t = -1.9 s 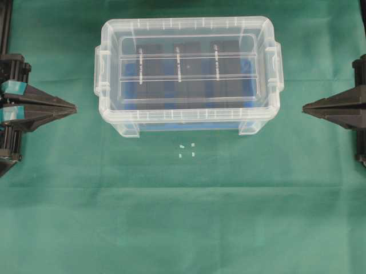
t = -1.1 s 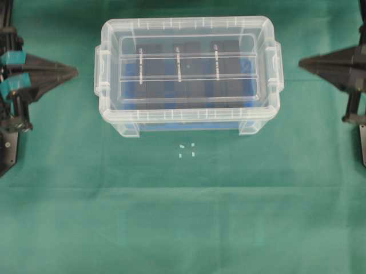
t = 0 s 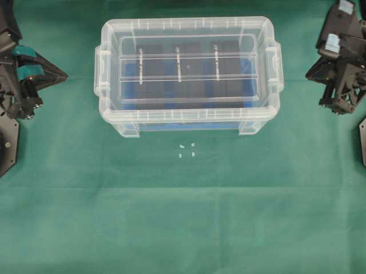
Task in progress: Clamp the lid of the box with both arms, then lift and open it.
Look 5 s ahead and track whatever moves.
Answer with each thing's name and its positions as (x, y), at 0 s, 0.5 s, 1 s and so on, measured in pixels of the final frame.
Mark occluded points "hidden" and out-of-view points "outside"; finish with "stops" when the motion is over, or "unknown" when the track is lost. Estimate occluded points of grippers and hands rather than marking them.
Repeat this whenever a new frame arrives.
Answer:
robot's left gripper: (56, 74) (56, 80) (56, 85) (65, 83) (92, 74) (94, 73) (91, 73) (87, 73) (86, 68) (84, 65) (82, 77)
robot's right gripper: (318, 73) (319, 71) (320, 72) (316, 71) (288, 71) (278, 69) (278, 69) (277, 72) (282, 69) (286, 66) (286, 77)

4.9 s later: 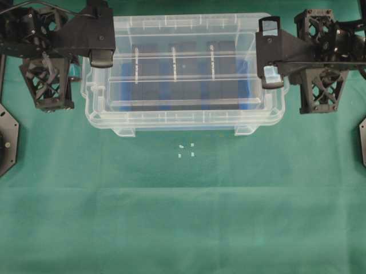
clear plastic lid: (185, 68) (188, 96) (188, 132) (187, 161) (185, 181) (183, 189) (209, 212) (223, 221) stops
robot's left gripper: (82, 73) (83, 102) (81, 136) (79, 165) (81, 183) (81, 187) (88, 194) (90, 197) (86, 195) (80, 175) (60, 143)
robot's right gripper: (285, 73) (291, 95) (292, 127) (292, 159) (291, 178) (290, 183) (275, 193) (277, 193) (283, 189) (290, 167) (314, 130)

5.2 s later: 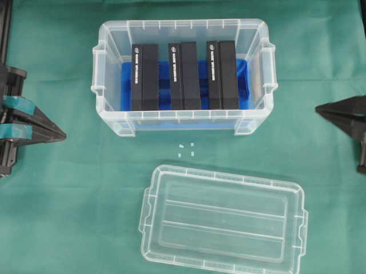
robot's right gripper: (331, 113) (341, 102) (332, 107) (333, 101) (325, 103) (328, 103) (331, 107) (329, 131) (339, 137) (339, 131) (339, 131)

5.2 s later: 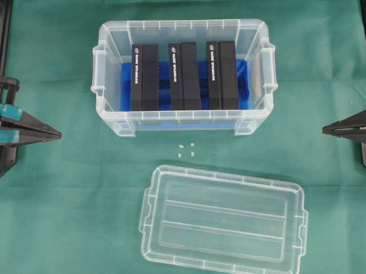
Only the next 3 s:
robot's right gripper: (338, 130) (338, 130) (338, 130) (337, 131) (337, 136) stops

